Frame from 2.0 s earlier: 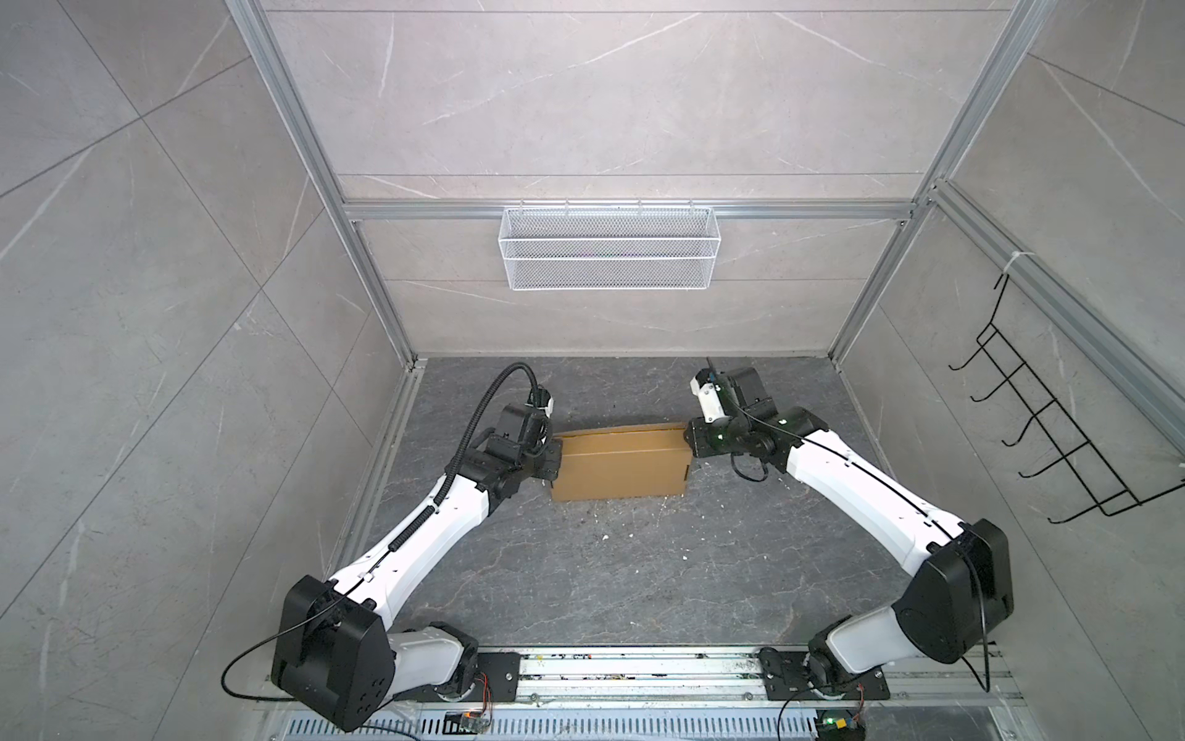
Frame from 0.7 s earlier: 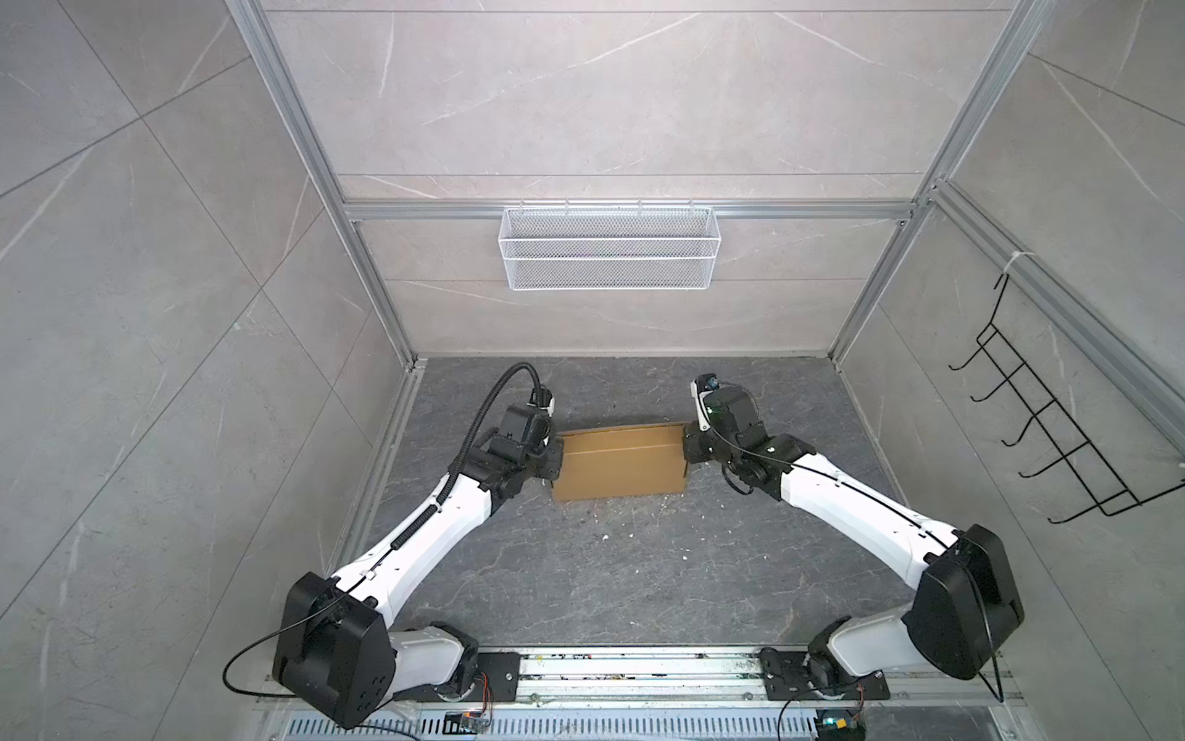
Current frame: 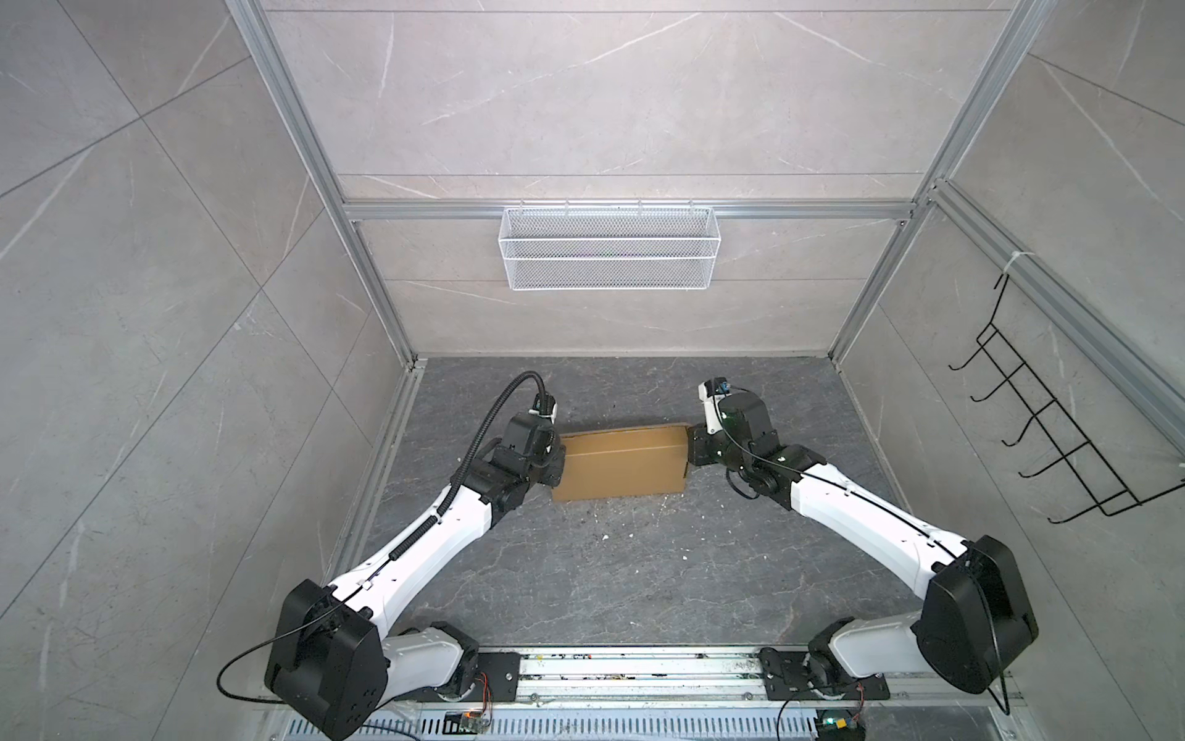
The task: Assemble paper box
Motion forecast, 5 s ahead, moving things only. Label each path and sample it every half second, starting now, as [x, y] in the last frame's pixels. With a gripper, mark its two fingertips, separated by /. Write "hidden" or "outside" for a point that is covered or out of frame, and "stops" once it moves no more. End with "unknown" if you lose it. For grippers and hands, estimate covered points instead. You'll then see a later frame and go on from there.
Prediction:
robot's right gripper: [688, 433]/[690, 433] [686, 435]/[690, 435] [687, 428]/[703, 433] [679, 422]/[699, 440] [677, 427]/[695, 448] [677, 424]/[690, 449] [678, 415]/[691, 446] [683, 403]/[695, 435] [680, 410]/[693, 441] stops

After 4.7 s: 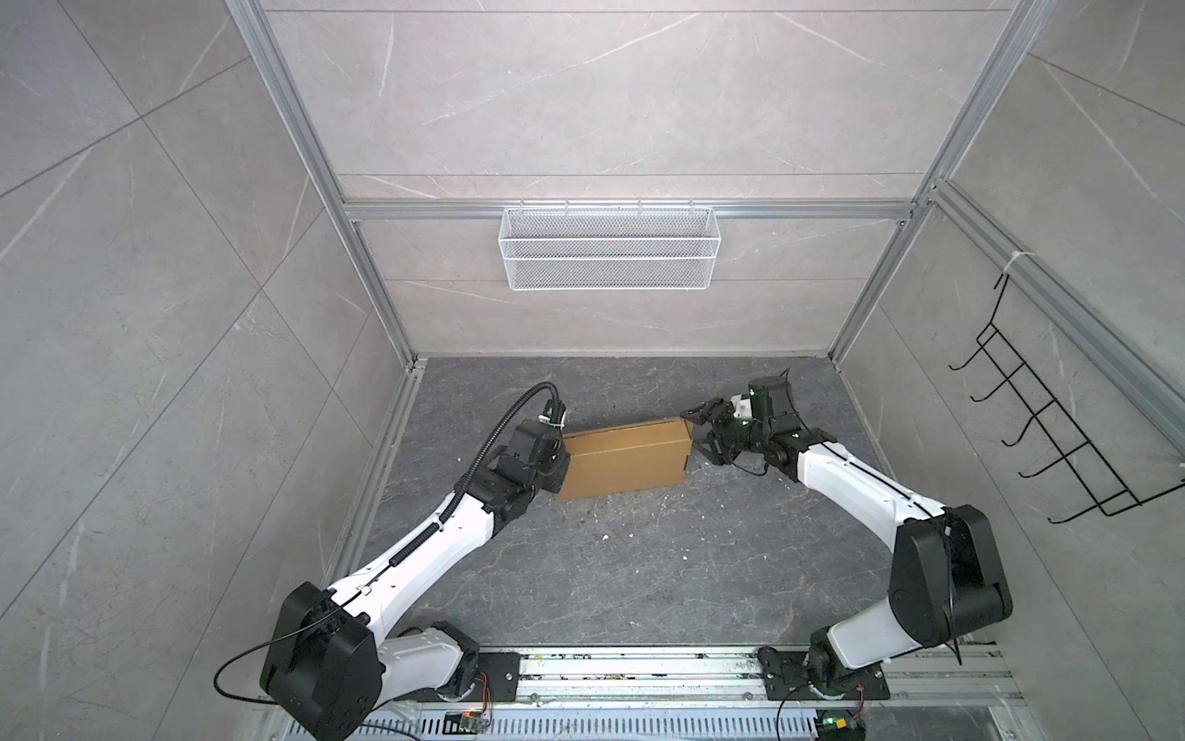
robot's right gripper: [681, 415]/[692, 442] [683, 417]/[691, 441] [685, 417]/[694, 445] [686, 428]/[699, 459] [685, 429]/[697, 463] [695, 413]/[722, 431] [678, 466]/[701, 429] [671, 471]/[676, 427] [661, 456]/[665, 418] [662, 461]/[664, 428] [661, 455]/[663, 434]

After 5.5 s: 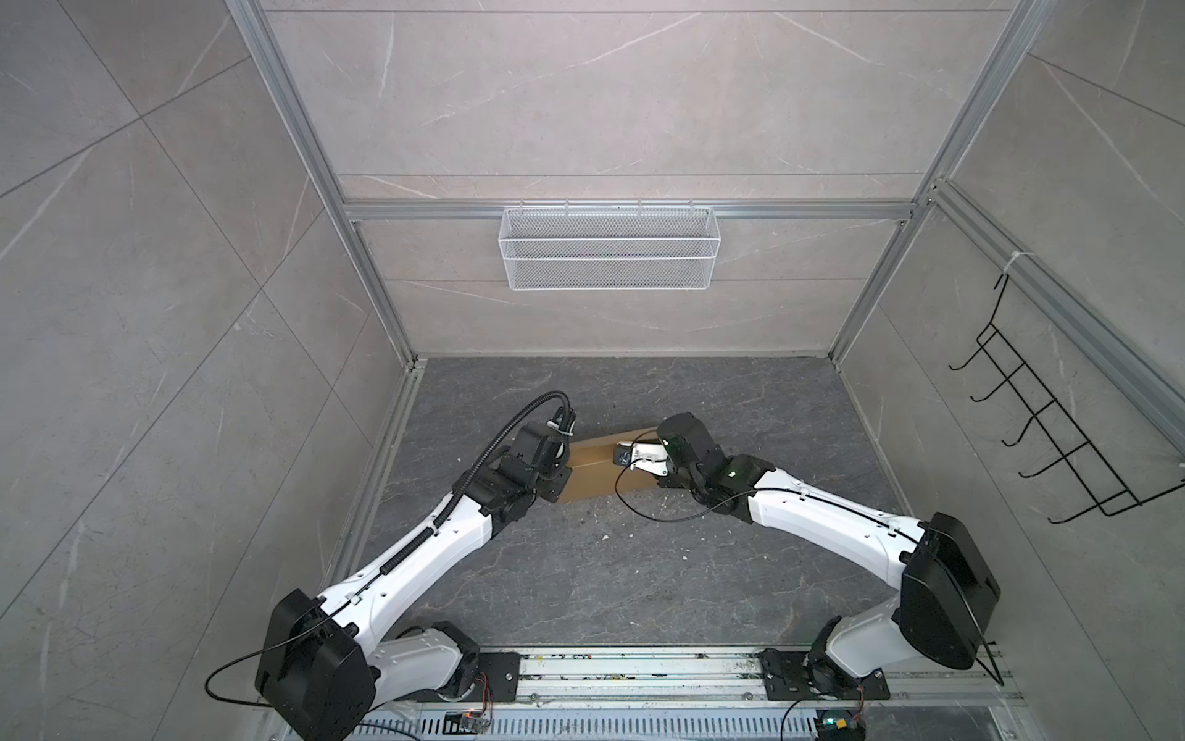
robot's left gripper: [544, 458]/[557, 465] [540, 458]/[557, 469] [537, 476]/[562, 493] [505, 452]/[537, 455] [528, 435]/[551, 421] [539, 435]/[555, 424] [542, 436]/[551, 429] stops

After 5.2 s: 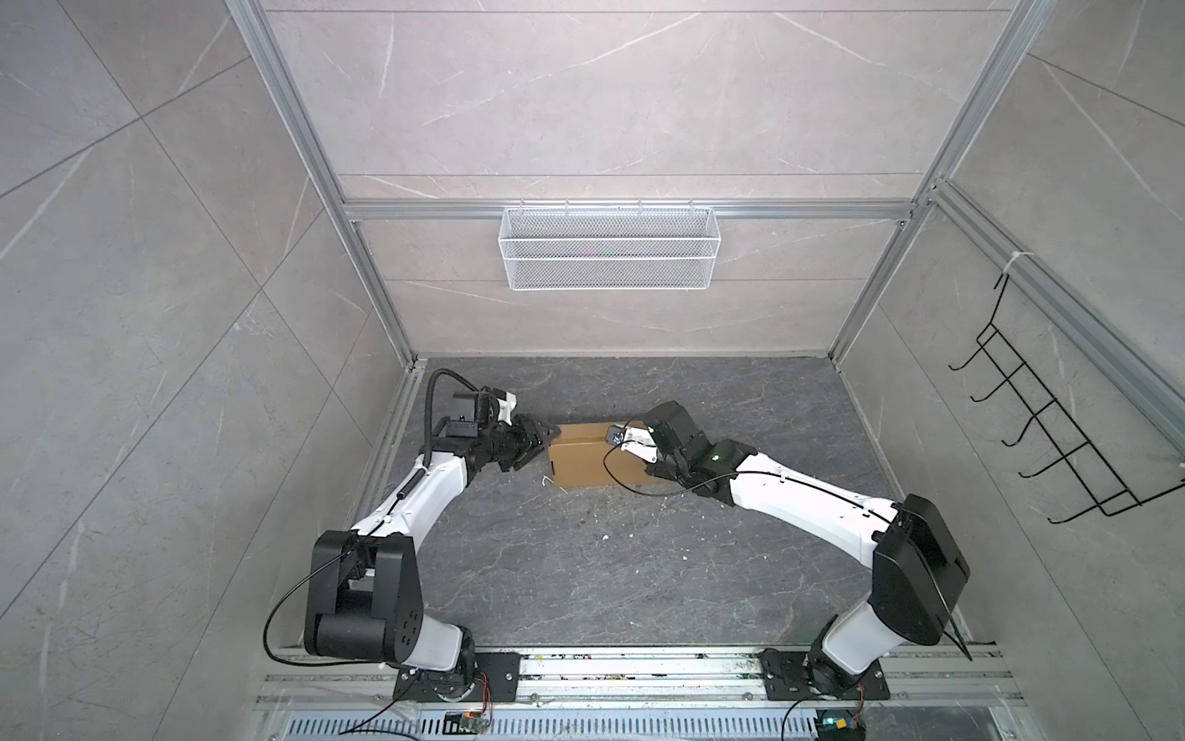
robot's right gripper: [652, 445]/[657, 430] [652, 446]/[657, 431] [652, 446]/[657, 431] [652, 448]/[657, 432] [645, 464]/[657, 431] [650, 448]/[678, 405] [721, 387]/[753, 387] [705, 421]/[721, 435] [691, 432]/[703, 442] stops

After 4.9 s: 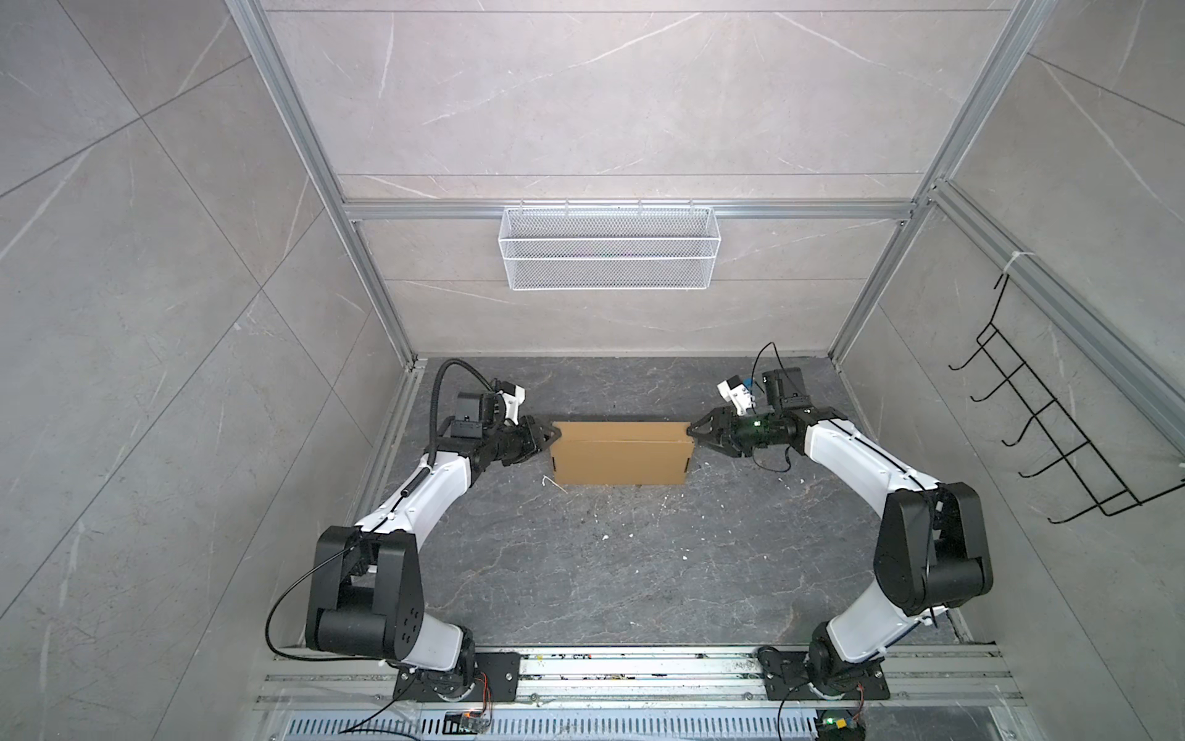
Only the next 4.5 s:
brown cardboard box: [622, 452] [621, 452] [620, 452] [620, 453] [620, 456] [620, 456] [620, 458] [620, 465] [619, 482] [620, 491]
robot's left gripper: [550, 442]/[559, 437] [550, 441]/[559, 436] [550, 440]/[558, 436] [550, 437]/[556, 434] [547, 450]/[555, 445] [546, 449]/[556, 443] [544, 454]/[557, 447] [542, 470]/[557, 461] [540, 486]/[556, 476] [536, 485]/[558, 474]
robot's right gripper: [687, 431]/[698, 441] [683, 436]/[693, 443] [683, 432]/[692, 439] [682, 434]/[692, 440] [681, 445]/[693, 451] [681, 444]/[692, 451] [681, 447]/[692, 454] [681, 457]/[694, 465] [681, 468]/[694, 476] [686, 480]/[712, 494]

